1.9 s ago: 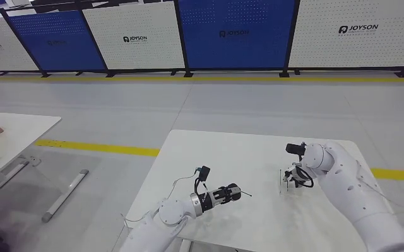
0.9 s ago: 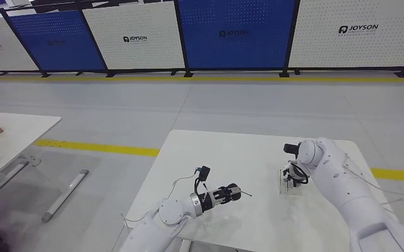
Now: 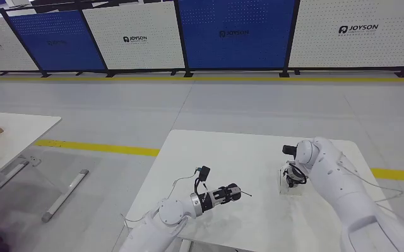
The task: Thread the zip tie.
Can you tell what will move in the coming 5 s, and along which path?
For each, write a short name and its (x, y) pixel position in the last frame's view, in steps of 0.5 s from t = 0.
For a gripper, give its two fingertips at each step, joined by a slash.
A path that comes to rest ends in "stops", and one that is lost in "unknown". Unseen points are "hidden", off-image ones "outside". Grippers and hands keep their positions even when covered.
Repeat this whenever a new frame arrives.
black zip tie: (287, 183) (288, 182) (288, 180) (288, 179) (288, 178) (289, 174) (290, 169) (292, 172) (301, 171) (307, 171) (307, 174)
robot's right gripper: (287, 183)/(287, 183) (287, 181)/(287, 181) (285, 178)/(286, 178) (286, 177)/(286, 177) (286, 178)/(286, 178) (286, 174)/(287, 174) (288, 169)/(288, 169) (290, 172)/(290, 172) (294, 166)/(294, 166) (302, 171)/(302, 171) (302, 171)/(302, 171)

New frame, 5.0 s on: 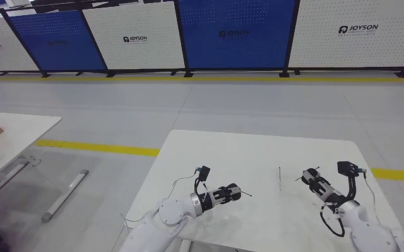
black zip tie: (240, 192) (240, 192) (240, 192) (240, 191) (242, 185) (244, 180) (245, 176) stops
black zip tie: (307, 174) (318, 172) (318, 172) (318, 172) (318, 172) (318, 172) (315, 172) (300, 173) (286, 173) (277, 174) (272, 174)
robot's left gripper: (241, 188)/(241, 188) (241, 188)/(241, 188) (241, 188)/(241, 188) (241, 188)/(241, 188) (243, 173)/(243, 172) stops
robot's right gripper: (302, 171)/(302, 171) (312, 168)/(313, 168) (312, 168)/(313, 168) (312, 168)/(313, 168) (312, 168)/(313, 168) (312, 168)/(313, 168) (312, 168)/(313, 168) (299, 166)/(299, 166) (285, 169)/(286, 169) (268, 170)/(268, 170) (268, 170)/(268, 170)

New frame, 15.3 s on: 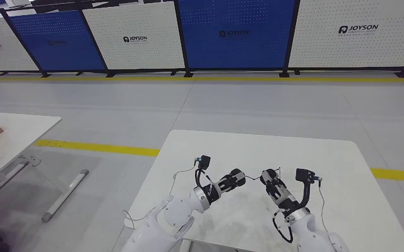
robot's left gripper: (245, 172)/(245, 172) (245, 172)/(245, 172) (245, 172)/(245, 172) (245, 172)/(246, 172) (246, 171)/(246, 171) (245, 170)/(245, 170) (245, 171)/(245, 171) (246, 172)/(246, 172) (246, 172)/(246, 172) (240, 175)/(250, 170) (232, 174)/(248, 168)
robot's right gripper: (262, 171)/(262, 171) (260, 171)/(260, 171) (262, 170)/(262, 170) (263, 170)/(263, 171) (261, 170)/(265, 171) (257, 173)/(264, 175) (260, 174)/(260, 174) (256, 177)/(256, 177) (258, 176)/(258, 176) (259, 177)/(259, 177) (263, 174)/(263, 174)

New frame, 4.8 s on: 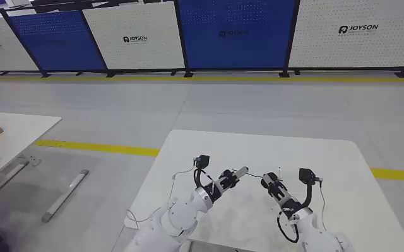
black zip tie: (268, 178) (268, 178) (268, 178) (266, 179) (264, 179) (260, 180) stops
robot's left gripper: (232, 174)/(248, 168) (230, 173)/(249, 168) (233, 174)/(252, 170) (238, 175)/(254, 173) (248, 171)/(248, 171) (247, 172)/(248, 172) (249, 176)/(249, 176) (247, 175)/(248, 175) stops
robot's right gripper: (263, 174)/(263, 175) (263, 174)/(263, 174) (262, 174)/(262, 175) (261, 175)/(261, 175) (259, 175)/(259, 175) (255, 177)/(255, 177) (256, 177)/(256, 177) (255, 179)/(255, 179) (252, 178)/(260, 181) (253, 179)/(259, 181) (257, 179)/(257, 179)

